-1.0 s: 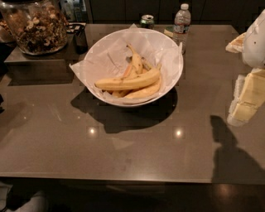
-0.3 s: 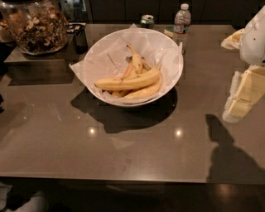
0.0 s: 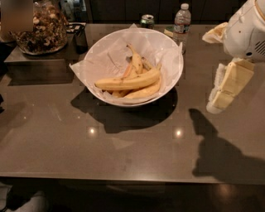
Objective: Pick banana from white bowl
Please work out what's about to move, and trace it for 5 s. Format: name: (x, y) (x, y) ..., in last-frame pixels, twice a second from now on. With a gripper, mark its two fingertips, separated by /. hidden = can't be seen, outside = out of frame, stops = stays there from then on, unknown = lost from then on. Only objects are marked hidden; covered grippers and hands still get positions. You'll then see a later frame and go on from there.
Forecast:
robot gripper: (212, 111)/(203, 39) (185, 99)/(174, 33) (161, 91)/(145, 29) (155, 90)/(142, 31) (149, 89)/(139, 33) (144, 86)/(137, 43) (138, 83)/(134, 54) (137, 88)/(132, 59) (135, 93)/(130, 65) (133, 92)/(129, 68) (133, 87)/(131, 73)

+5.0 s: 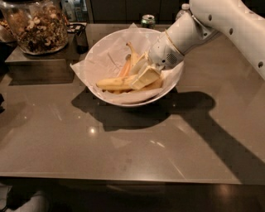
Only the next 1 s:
robot gripper: (133, 87)/(131, 73) (138, 88)/(134, 74) (140, 84)/(135, 70)

